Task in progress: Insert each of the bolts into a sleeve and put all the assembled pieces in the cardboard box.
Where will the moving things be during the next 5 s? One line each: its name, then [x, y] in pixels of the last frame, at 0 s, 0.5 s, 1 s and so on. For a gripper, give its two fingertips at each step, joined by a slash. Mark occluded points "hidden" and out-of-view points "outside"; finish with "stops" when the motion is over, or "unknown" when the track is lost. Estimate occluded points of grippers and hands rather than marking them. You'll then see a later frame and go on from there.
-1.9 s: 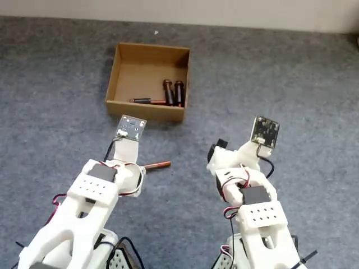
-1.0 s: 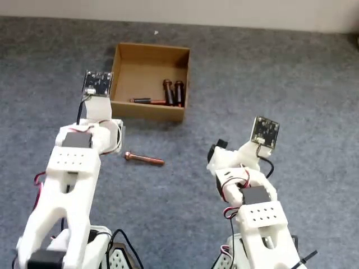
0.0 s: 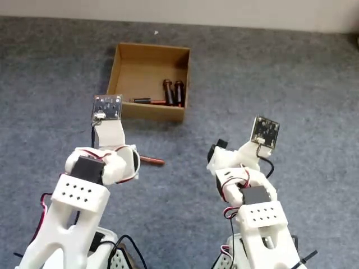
copper bolt: [144, 159] [144, 159] [144, 159] [144, 159] [144, 159] [143, 160] [139, 163] [136, 153] [133, 144] [136, 144] [138, 143]
black sleeve: [219, 149] [219, 149] [219, 149] [219, 149] [219, 149] [219, 149] [219, 149] [219, 149] [217, 149] [208, 151] [199, 152]
left gripper: [114, 154]/[130, 154] [118, 155]/[136, 151] [122, 156]/[141, 149] [127, 157]/[147, 147] [132, 168]/[153, 154] [130, 166]/[153, 150] [133, 159]/[140, 156] [128, 146]/[136, 143] [125, 136]/[133, 133] [127, 136]/[136, 133] [129, 136]/[139, 134]
right gripper: [213, 146]/[225, 150] [213, 146]/[225, 150] [213, 146]/[225, 150] [213, 146]/[225, 150] [213, 146]/[225, 150] [213, 146]/[225, 150] [213, 146]/[225, 150] [213, 146]/[225, 150] [211, 147]/[224, 150] [201, 150]/[214, 151] [192, 153]/[205, 152]

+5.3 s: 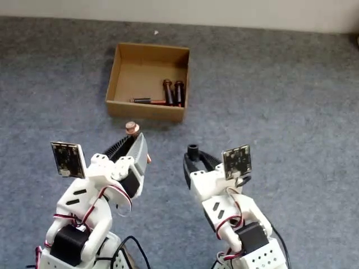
copper bolt: [140, 143] [150, 146] [156, 148] [153, 146] [148, 143] [148, 144] [153, 150] [162, 155] [172, 155] [184, 151] [186, 128]
black sleeve: [194, 153] [181, 161] [172, 167] [168, 169] [163, 166] [162, 166] [163, 166] [168, 163] [174, 159] [184, 153] [186, 129]
left gripper: [131, 136]/[141, 134] [142, 139]/[153, 137] [148, 140]/[160, 139] [144, 138]/[157, 137] [138, 135]/[150, 133] [137, 135]/[150, 133] [142, 142]/[154, 140] [139, 148]/[151, 147] [129, 150]/[142, 149] [119, 154]/[129, 154] [112, 158]/[118, 159]
right gripper: [186, 155]/[199, 152] [174, 163]/[186, 158] [164, 170]/[176, 162] [159, 171]/[171, 162] [154, 170]/[166, 158] [153, 170]/[166, 158] [154, 170]/[166, 158] [159, 166]/[171, 155] [166, 160]/[178, 150] [176, 152]/[189, 145] [178, 130]/[191, 123]

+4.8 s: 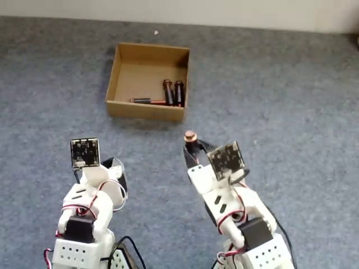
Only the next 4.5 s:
copper bolt: [193, 146] [176, 101] [169, 90] [158, 91] [155, 93] stops
black sleeve: [193, 147] [176, 101] [168, 90] [160, 94] [158, 96] stops
left gripper: [112, 159]/[118, 160] [112, 157]/[118, 159] [112, 158]/[118, 160] [112, 159]/[118, 160] [112, 159]/[118, 160] [112, 161]/[118, 163] [111, 167]/[117, 169] [109, 180]/[116, 182] [109, 191]/[116, 193] [109, 191]/[116, 193]
right gripper: [185, 147]/[198, 141] [167, 103]/[181, 98] [160, 91]/[173, 85] [162, 86]/[176, 80] [174, 108]/[183, 104] [184, 134]/[191, 133] [191, 159]/[198, 157] [199, 186]/[205, 184] [205, 197]/[211, 194] [205, 197]/[211, 194]

